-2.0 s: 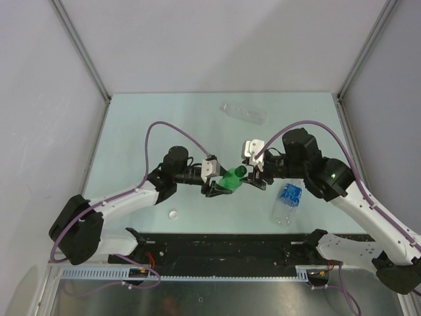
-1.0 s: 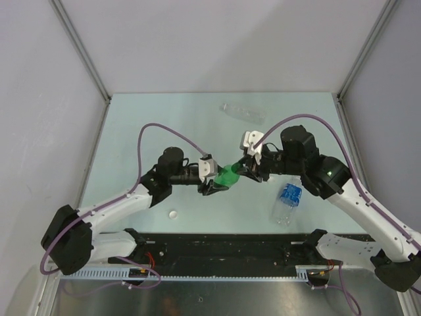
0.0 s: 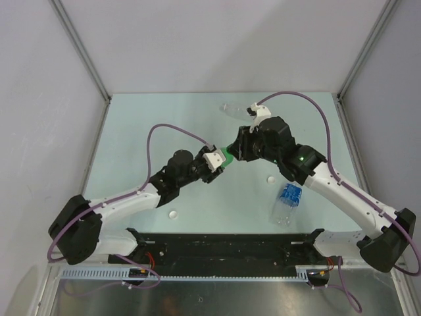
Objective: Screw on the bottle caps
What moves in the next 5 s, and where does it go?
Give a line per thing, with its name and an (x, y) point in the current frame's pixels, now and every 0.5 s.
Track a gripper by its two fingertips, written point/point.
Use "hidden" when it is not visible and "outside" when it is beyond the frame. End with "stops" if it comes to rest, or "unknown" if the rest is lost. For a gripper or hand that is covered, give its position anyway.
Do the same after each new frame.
green plastic bottle: (224, 157) (223, 152) (224, 147) (228, 156) (230, 164) (232, 160) (234, 154) (237, 151) stops
robot's left gripper: (218, 155)/(225, 167) (223, 148)/(231, 160) (223, 148)/(232, 160) (225, 155)/(232, 166) (231, 165)/(236, 178) (229, 163)/(235, 175) (200, 135)/(217, 147) (188, 134)/(207, 140) (186, 134)/(205, 139) (186, 130)/(206, 134) (193, 127)/(211, 132)
robot's right gripper: (229, 150)/(236, 148) (222, 154)/(240, 148) (228, 151)/(247, 143) (241, 143)/(261, 138) (226, 152)/(237, 140) (230, 149)/(233, 146) (236, 135)/(242, 132) (232, 139)/(247, 135) (275, 120)/(298, 124) (341, 153)/(350, 163) (336, 154)/(340, 160)

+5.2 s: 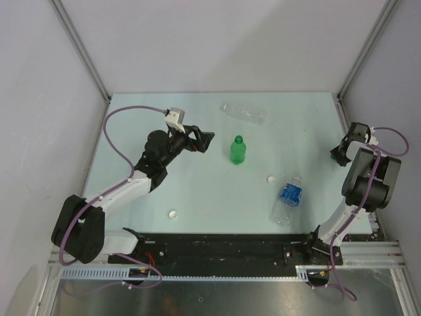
green bottle cap: (334, 155) (334, 153) (295, 118) (249, 141) (226, 155) (225, 158) (225, 158) (224, 157) (225, 156) (225, 151) (223, 141)
robot's left gripper: (195, 127)/(213, 133) (194, 124)/(212, 131) (206, 129)/(219, 141) (223, 139)/(224, 154) (226, 146)/(224, 159) (228, 153)/(225, 160) (228, 153)/(223, 163) (230, 155)/(225, 163) (230, 156)/(227, 160) (230, 154)/(228, 158) (227, 139)/(228, 142)
robot's right gripper: (335, 156)/(339, 161) (337, 154)/(337, 154) (299, 118)/(299, 118) (235, 139)/(235, 139) (225, 149)/(225, 149) (225, 151)/(225, 151) (225, 152)/(225, 152) (225, 149)/(225, 149) (226, 151)/(226, 150) (229, 150)/(230, 128) (247, 127)/(264, 109)

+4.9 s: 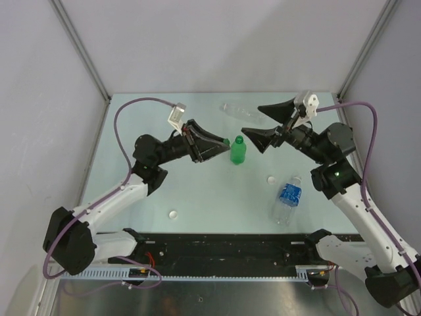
green plastic bottle: (238, 150) (238, 150) (238, 150) (238, 150) (236, 149) (236, 147) (237, 145) (226, 150) (216, 158) (217, 166) (220, 167)
green bottle cap: (226, 142) (198, 131) (193, 136) (191, 139) (189, 139) (188, 138) (187, 139) (193, 142) (199, 146) (207, 153) (208, 156)
robot's left gripper: (229, 142)/(229, 145) (197, 131)/(203, 132) (191, 136)/(197, 137) (189, 140)/(195, 140) (188, 139)/(194, 140) (187, 139)/(194, 140) (186, 139)/(192, 140) (188, 140)/(194, 142) (198, 146)/(204, 148) (205, 152)/(211, 155) (208, 157)/(213, 160)
robot's right gripper: (244, 127)/(259, 107) (238, 147)/(255, 139) (232, 154)/(250, 148) (231, 158)/(249, 153) (225, 155)/(243, 151) (224, 150)/(242, 149) (228, 153)/(242, 152) (223, 159)/(236, 155) (213, 171)/(222, 159) (221, 178)/(228, 164) (226, 179)/(233, 165)

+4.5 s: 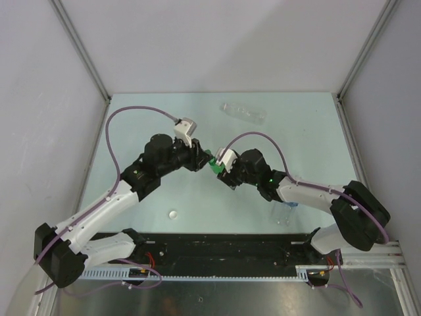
green plastic bottle: (218, 167) (220, 167) (224, 167) (230, 168) (235, 169) (233, 170) (232, 171) (232, 174) (233, 178) (236, 181) (236, 181)
green bottle cap: (208, 154) (207, 156) (208, 156) (210, 156) (212, 155) (222, 162) hidden hidden hidden hidden hidden
robot's left gripper: (207, 153)/(212, 156) (208, 157)/(214, 160) (202, 155)/(208, 158) (204, 133)/(210, 138) (215, 151)/(215, 160) (212, 162)/(210, 170) (216, 161)/(214, 169) (217, 162)/(215, 170) (219, 165)/(217, 173) (216, 171)/(214, 178) (217, 169)/(215, 177)
robot's right gripper: (221, 177)/(228, 164) (227, 179)/(234, 166) (232, 181)/(239, 167) (237, 171)/(245, 157) (235, 179)/(241, 163) (235, 181)/(241, 166) (232, 182)/(238, 167) (232, 184)/(237, 169) (233, 186)/(238, 170) (235, 192)/(239, 177) (238, 192)/(243, 176)

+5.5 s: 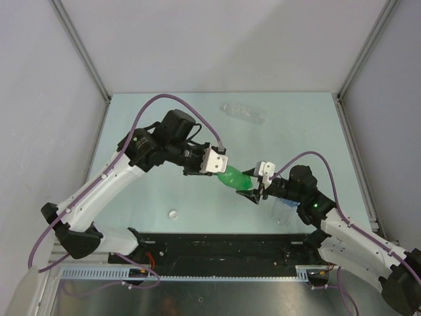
green plastic bottle: (234, 178) (234, 178) (234, 177) (233, 175) (235, 170) (244, 158) (253, 145) (255, 140) (251, 141) (248, 143) (247, 144)
green bottle cap: hidden hidden hidden hidden hidden hidden (259, 120) (257, 120) (252, 122) (249, 124) (248, 126)
robot's left gripper: (216, 166)/(215, 174) (217, 166)/(215, 174) (218, 165)/(215, 177) (222, 161)/(216, 184) (221, 155)/(216, 183) (216, 148)/(216, 177) (227, 132)/(235, 160) (239, 126)/(251, 151) (243, 129)/(254, 153) (248, 137)/(257, 155) (249, 139)/(256, 154)
robot's right gripper: (236, 190)/(241, 173) (236, 190)/(241, 173) (235, 189)/(240, 172) (234, 187)/(239, 169) (236, 184)/(241, 167) (239, 181)/(246, 162) (248, 160)/(258, 146) (248, 157)/(258, 143) (242, 160)/(250, 146) stops

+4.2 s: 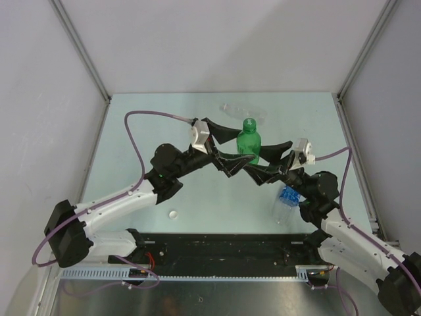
green plastic bottle: (249, 142) (248, 143) (247, 145) (244, 145) (232, 144) (224, 164) (221, 178) (222, 186) stops
green bottle cap: (249, 123) (248, 125) (247, 126) (245, 128) (236, 130) (232, 153) (230, 170) (232, 180) (231, 183) stops
robot's left gripper: (245, 132)/(255, 155) (249, 139)/(257, 154) (248, 140)/(255, 155) (246, 140)/(254, 155) (239, 142)/(246, 158) (224, 158)/(230, 173) (224, 170)/(227, 187) (226, 180)/(226, 197) (226, 182)/(226, 199) stops
robot's right gripper: (242, 161)/(249, 146) (240, 161)/(247, 147) (239, 162)/(246, 148) (237, 168)/(246, 149) (239, 182)/(247, 159) (243, 185)/(253, 161) (240, 185)/(246, 162) (234, 195)/(236, 173) (231, 191)/(232, 174) (230, 192)/(231, 177) (229, 189)/(229, 180)

